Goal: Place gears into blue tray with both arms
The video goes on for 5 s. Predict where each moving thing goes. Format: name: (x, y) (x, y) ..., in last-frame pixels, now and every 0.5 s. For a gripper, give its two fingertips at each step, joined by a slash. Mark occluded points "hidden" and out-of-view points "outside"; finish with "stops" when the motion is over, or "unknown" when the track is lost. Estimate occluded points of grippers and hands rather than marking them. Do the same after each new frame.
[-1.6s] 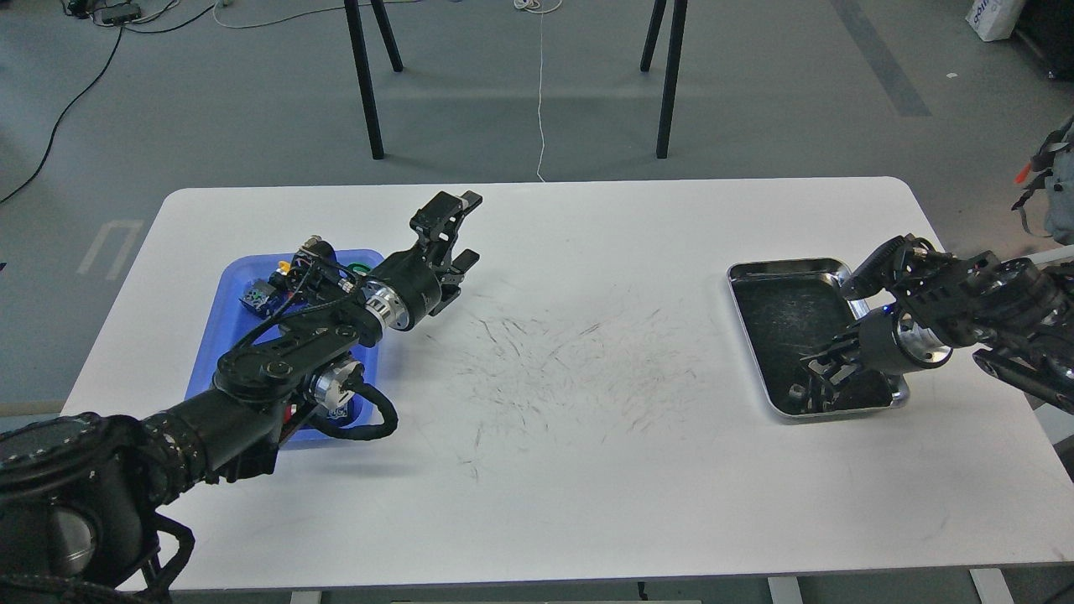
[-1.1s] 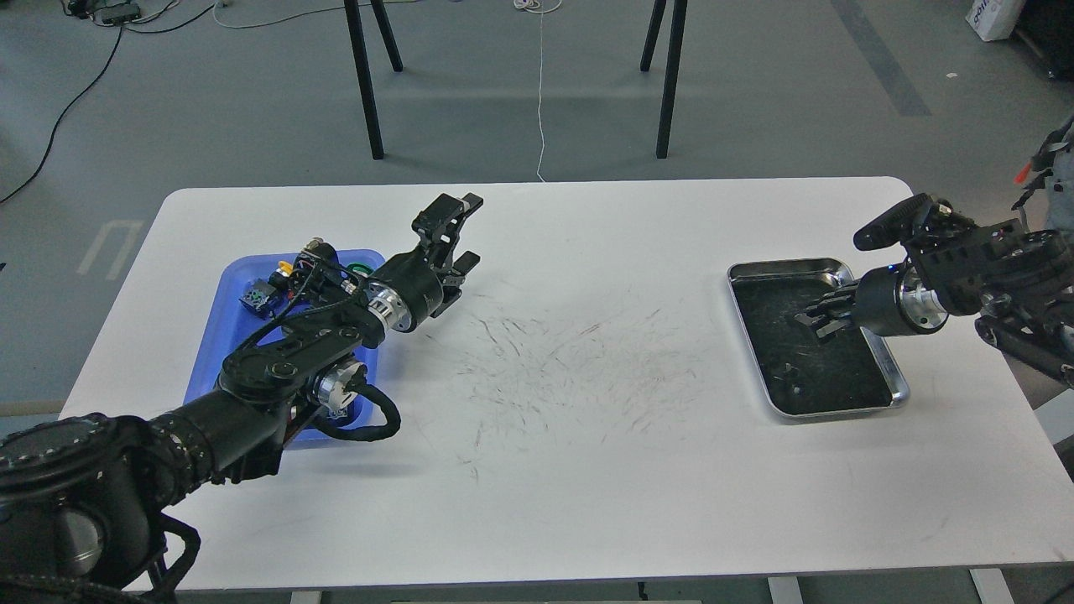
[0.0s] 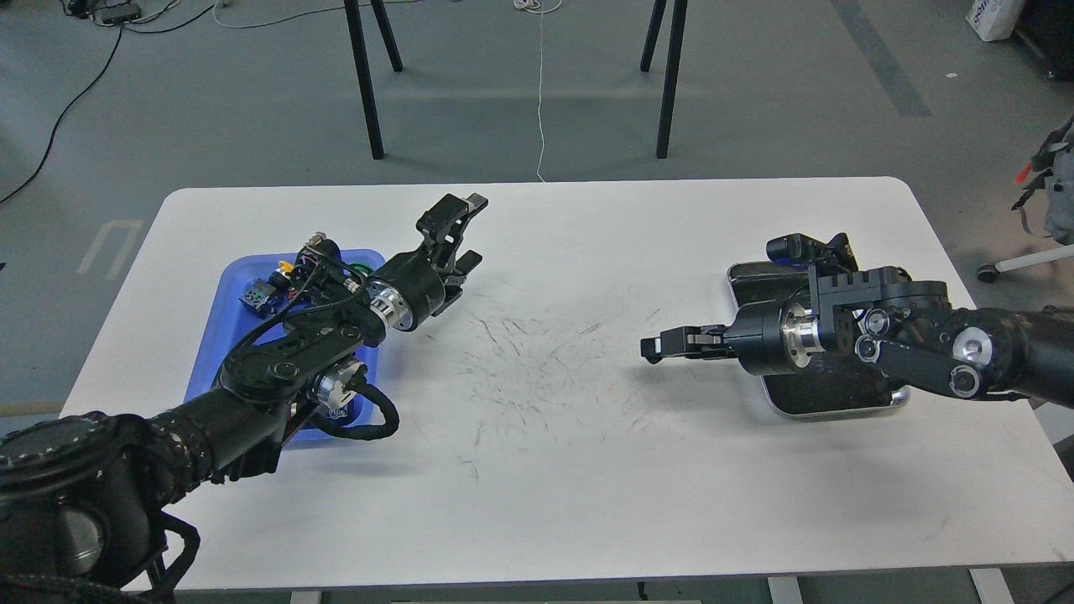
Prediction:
small black gear: (649, 349) (587, 393) (534, 429) (510, 433) (490, 420) (489, 414) stops
robot's left gripper: (479, 201)/(473, 252) (478, 197)/(472, 248) (476, 195)/(470, 246) (477, 195)/(471, 246) (477, 194)/(471, 245) (478, 193)/(472, 244) (478, 194)/(473, 245) (478, 194)/(472, 245) (493, 208)/(477, 253) (529, 256)/(491, 274) (502, 299)/(456, 292)
robot's right gripper: (654, 344)/(659, 344) (575, 424)/(579, 423) (529, 422)/(531, 420) (511, 434)/(512, 432) (490, 423)/(492, 421) (492, 417)/(500, 409) (474, 422)/(510, 392) (485, 261)/(525, 273) (673, 55)/(672, 114) outside/(795, 62) (809, 65)/(781, 129)

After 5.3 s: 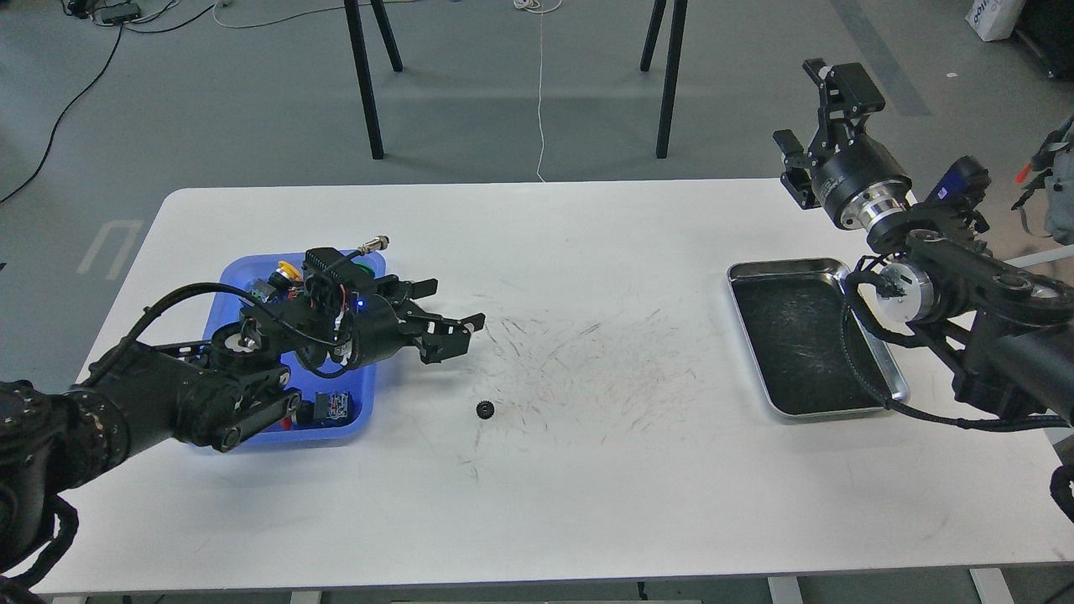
small black gear: (485, 409) (485, 409) (485, 409) (485, 409) (485, 409) (487, 411) (489, 415) (491, 395) (474, 309) (417, 273) (361, 313)
robot's left gripper: (481, 318)/(438, 287) (507, 370)/(472, 324) (519, 390)/(493, 349) (508, 420)/(488, 378) (505, 434)/(490, 395) (496, 436)/(488, 409) (492, 424)/(489, 414) (496, 401)/(493, 392) (479, 314)/(474, 304) (420, 280)/(415, 269) (355, 323)/(350, 312)

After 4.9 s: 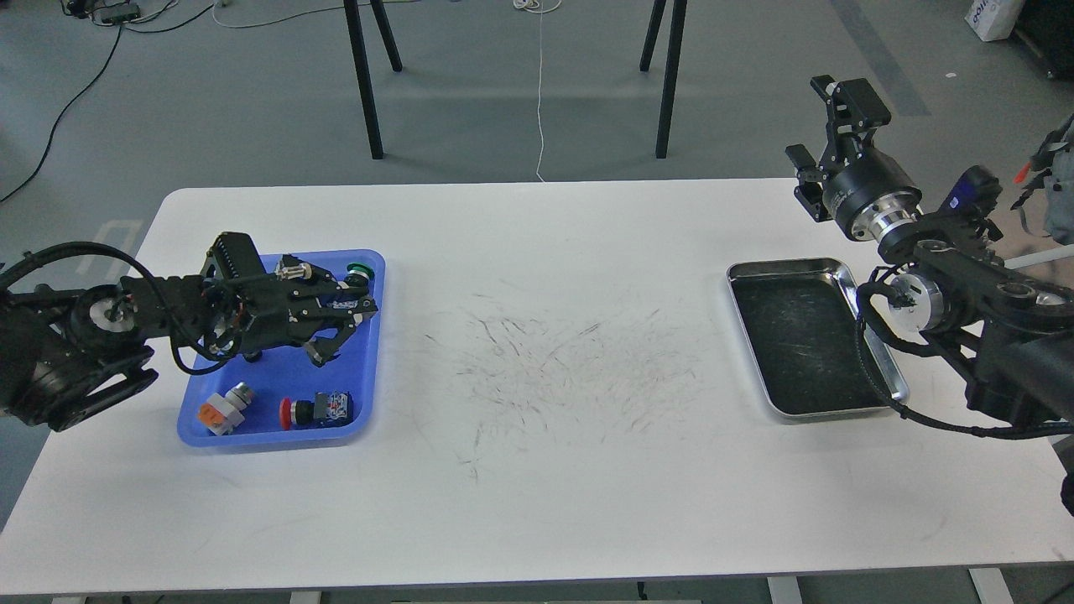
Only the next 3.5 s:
small black gear: (368, 307) (331, 342) (322, 351) stops
robot's left gripper: (370, 312)/(364, 301) (336, 347)/(331, 334) (326, 356)/(321, 343) (322, 358)/(316, 338) (313, 336)/(299, 299) (356, 157)/(308, 127) (373, 50)/(336, 85) outside/(383, 68)
robot's right gripper: (815, 82)/(791, 145) (815, 82)/(790, 145) (814, 81)/(790, 144) (817, 80)/(792, 143) (819, 88)/(795, 150) (824, 103)/(801, 164) (822, 115)/(799, 175) (816, 115)/(793, 175)

